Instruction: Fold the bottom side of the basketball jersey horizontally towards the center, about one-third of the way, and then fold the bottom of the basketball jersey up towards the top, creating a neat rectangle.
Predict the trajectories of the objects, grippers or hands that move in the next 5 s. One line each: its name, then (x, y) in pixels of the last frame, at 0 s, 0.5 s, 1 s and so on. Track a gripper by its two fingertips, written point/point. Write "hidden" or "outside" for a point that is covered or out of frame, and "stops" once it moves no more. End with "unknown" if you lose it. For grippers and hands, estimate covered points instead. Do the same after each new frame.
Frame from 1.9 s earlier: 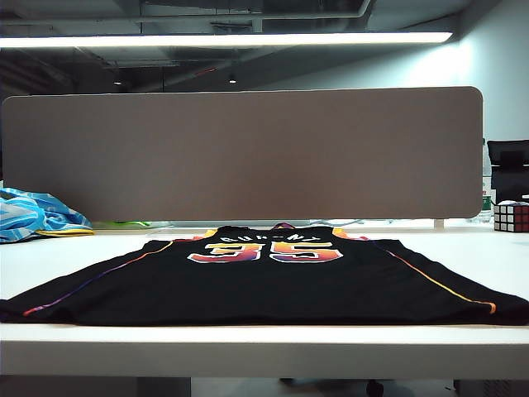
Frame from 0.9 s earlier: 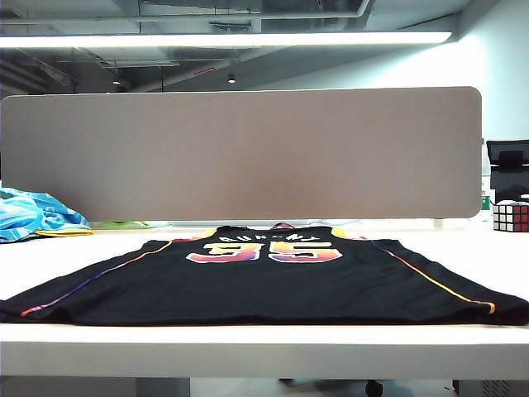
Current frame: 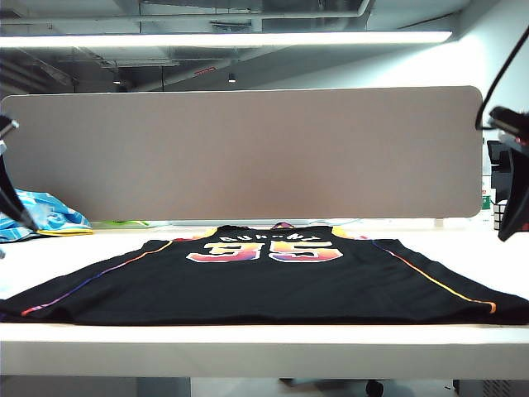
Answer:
black basketball jersey: (266, 281) (266, 281) (266, 281) (267, 281) (265, 281) (264, 291) (264, 232) (264, 227) (268, 253) (269, 260) (268, 260)
robot's left gripper: (8, 255)/(36, 231) outside/(21, 273) outside/(40, 285) (40, 330)/(80, 296) (44, 331)/(83, 298) (7, 298)/(13, 294) (13, 131)/(18, 126) (112, 164)/(115, 162) (108, 185)/(145, 160) (49, 257)/(103, 229) (54, 281)/(107, 252)
robot's right gripper: (502, 236)/outside (502, 272)/outside (494, 289)/outside (485, 284)/outside (439, 282)/(482, 318) (500, 253)/(502, 254) (527, 97)/(527, 98) (419, 155)/(420, 155) (407, 142)/(428, 159) (447, 210)/(483, 232) (455, 260)/(494, 285)

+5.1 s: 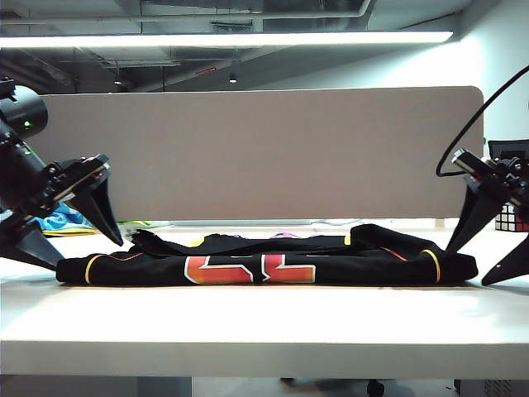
black basketball jersey: (268, 260) (262, 260) (257, 246) (259, 211) (259, 247) (258, 263) stops
robot's left gripper: (68, 282)/(118, 252) (91, 283)/(122, 264) (83, 256)/(87, 254) (16, 147)/(20, 145) (109, 175)/(114, 173) (107, 143)/(137, 132) (76, 93)/(97, 84) (5, 113)/(6, 112) outside/(3, 131) outside outside
robot's right gripper: (449, 259)/(487, 285) (409, 258)/(441, 283) (446, 256)/(447, 257) (507, 102)/(508, 102) (424, 166)/(428, 169) (394, 104)/(423, 125) (437, 55)/(459, 69) outside outside outside outside

